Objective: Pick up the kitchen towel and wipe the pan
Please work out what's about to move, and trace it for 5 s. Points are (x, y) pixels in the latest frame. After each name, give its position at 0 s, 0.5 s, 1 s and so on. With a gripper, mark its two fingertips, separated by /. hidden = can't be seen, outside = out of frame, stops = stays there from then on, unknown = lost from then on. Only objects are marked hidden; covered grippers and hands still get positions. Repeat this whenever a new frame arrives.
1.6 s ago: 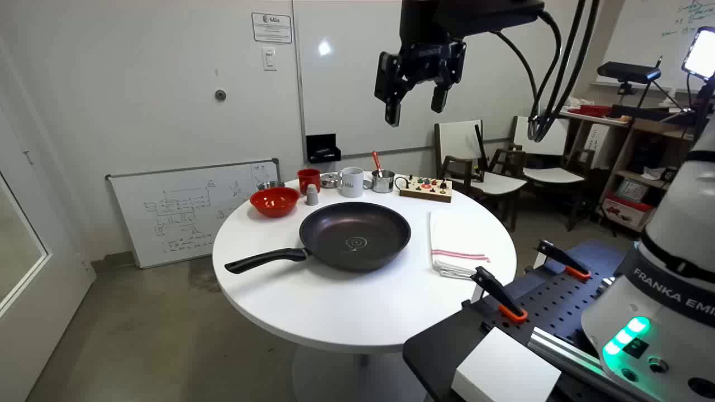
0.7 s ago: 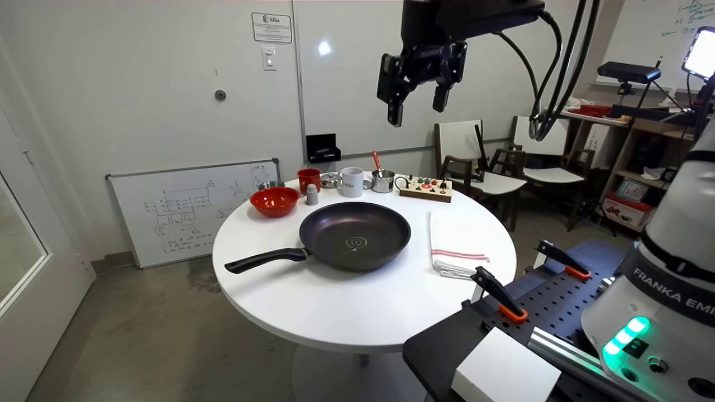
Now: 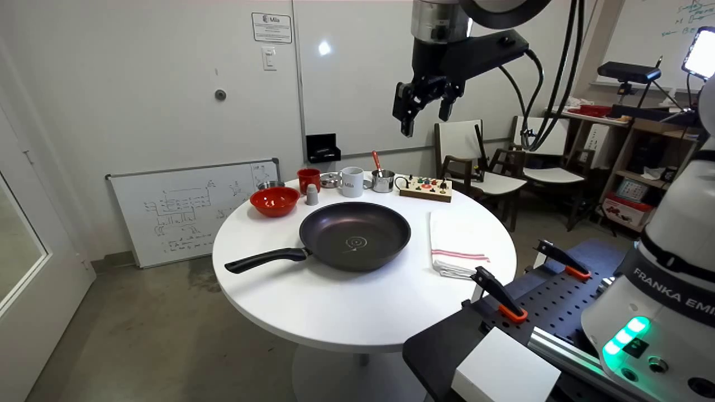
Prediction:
gripper: (439, 119)/(406, 134) (475, 163)/(441, 174) (477, 207)/(440, 207) (485, 223)/(448, 218) (482, 241)/(444, 238) (498, 259)/(459, 257) (484, 271)/(446, 273) (468, 267)/(434, 271) (466, 261)/(433, 267) (476, 256)/(444, 262) (476, 260)/(444, 266)

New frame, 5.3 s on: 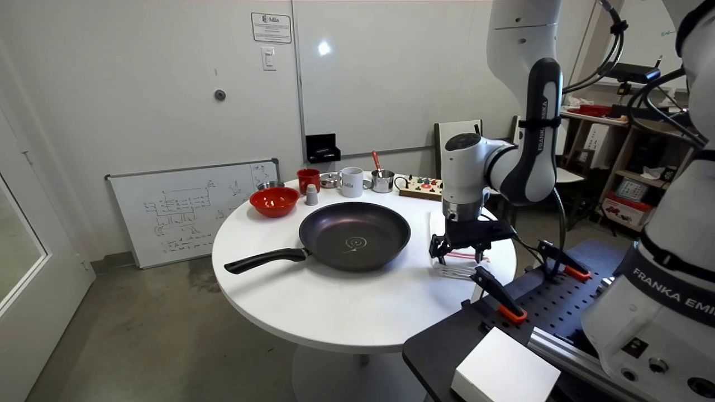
gripper: (475, 262)/(443, 267) (475, 269)/(443, 273) (470, 275)/(446, 276) (459, 277)/(455, 277) (452, 271)/(450, 271) (442, 256)/(441, 256) (446, 258)/(445, 259) (448, 267)/(443, 267) (452, 262)/(429, 265) (459, 262)/(424, 258) (465, 267)/(431, 260)

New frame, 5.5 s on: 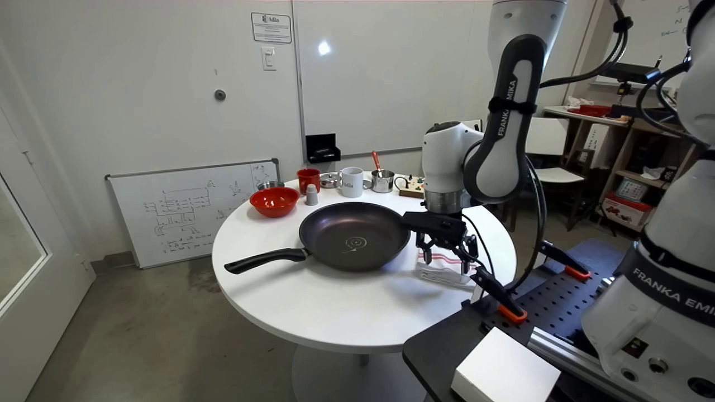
gripper: (461, 273)/(428, 263) (461, 275)/(430, 264) (454, 275)/(423, 262) (452, 279)/(422, 265) (453, 284)/(423, 270) (452, 288)/(421, 274) (448, 295)/(422, 284) (437, 297)/(430, 294) (438, 293)/(437, 293) (442, 283)/(441, 283) (446, 264)/(446, 264)

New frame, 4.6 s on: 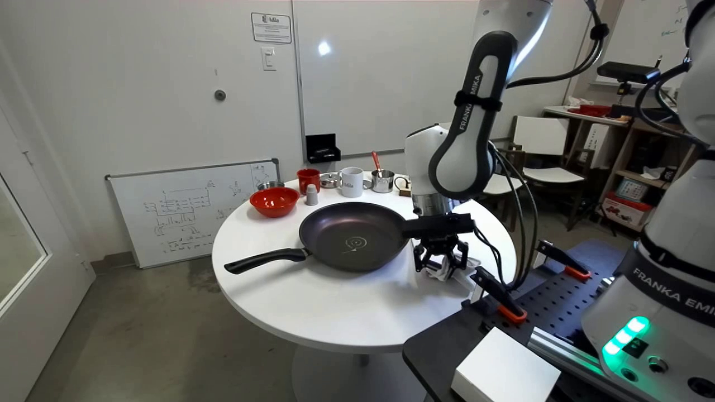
white towel with red stripes: (449, 246) (448, 240) (447, 237) (450, 236) (448, 235) (446, 231) (444, 232) stops
gripper: (445, 281)/(444, 281) (446, 260)/(445, 260) (454, 251)/(453, 251) (468, 245)/(467, 245) (459, 237)/(459, 237) (448, 221)/(448, 221) (442, 222)/(442, 223) (436, 221)/(436, 221) (434, 224)/(434, 224) stops

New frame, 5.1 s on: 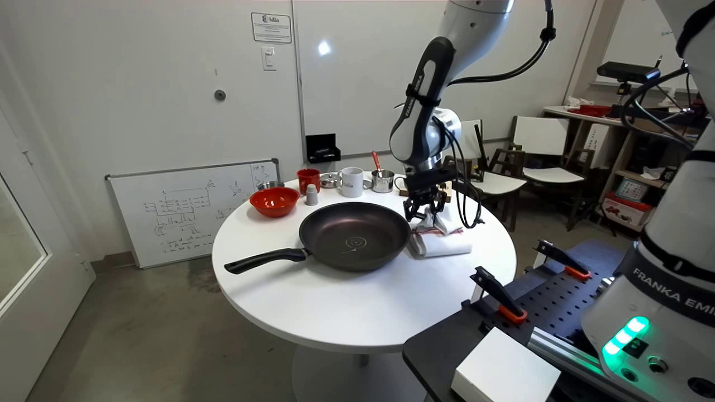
gripper: (431, 225)/(429, 226) (438, 220)/(420, 225) (442, 217)/(415, 225) (441, 215)/(414, 221) (450, 189)/(420, 191) (462, 197)/(429, 197) (462, 216)/(430, 209) (459, 224)/(427, 216) (458, 229)/(426, 224) stops

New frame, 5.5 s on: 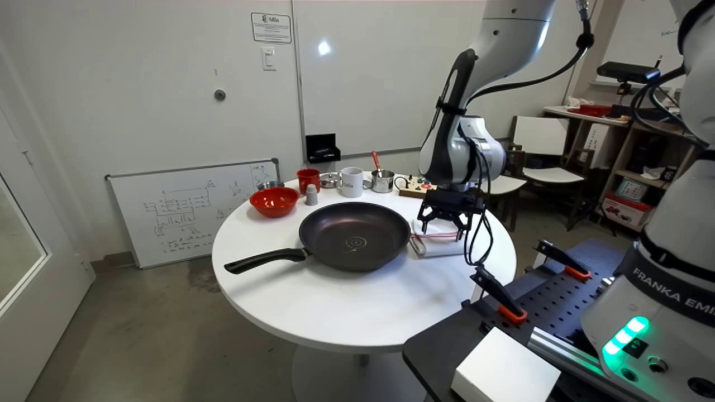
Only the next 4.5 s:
gripper: (455, 239)/(425, 233) (455, 246)/(425, 240) (455, 247)/(426, 242) (454, 253)/(431, 249) (446, 257)/(441, 256) (442, 250)/(440, 250) (440, 237)/(427, 236) (458, 239)/(429, 243) (458, 247)/(429, 253) (458, 249)/(429, 252)

